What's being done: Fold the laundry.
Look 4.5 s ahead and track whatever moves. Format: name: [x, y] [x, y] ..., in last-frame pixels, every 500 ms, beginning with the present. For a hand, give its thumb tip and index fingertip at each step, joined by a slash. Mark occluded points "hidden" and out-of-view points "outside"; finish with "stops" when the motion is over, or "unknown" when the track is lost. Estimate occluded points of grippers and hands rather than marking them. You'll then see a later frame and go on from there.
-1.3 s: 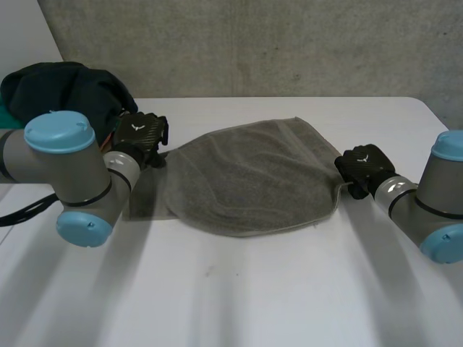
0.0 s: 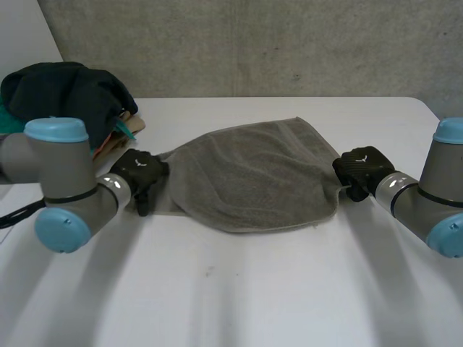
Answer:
grey towel: [242, 177] [243, 175] [243, 178] [260, 120] [260, 109] [256, 147] [259, 168] [259, 168] [265, 192] [275, 209]
left gloved robot hand: [143, 213]/[166, 173] [147, 180]/[160, 155] [141, 163]/[149, 149] [117, 91]/[126, 77] [133, 95]/[141, 84] [138, 169]/[148, 153] [127, 210]/[142, 185] [135, 208]/[154, 183] [119, 222]/[137, 201] [115, 218]/[129, 198]
right gloved robot hand: [350, 193]/[344, 183] [353, 192]/[347, 182] [373, 188]/[366, 178] [427, 86]/[420, 74] [409, 95]/[403, 83] [387, 166]/[382, 156] [383, 197]/[378, 187] [383, 198]/[378, 189] [408, 235]/[397, 224] [409, 221]/[395, 208]

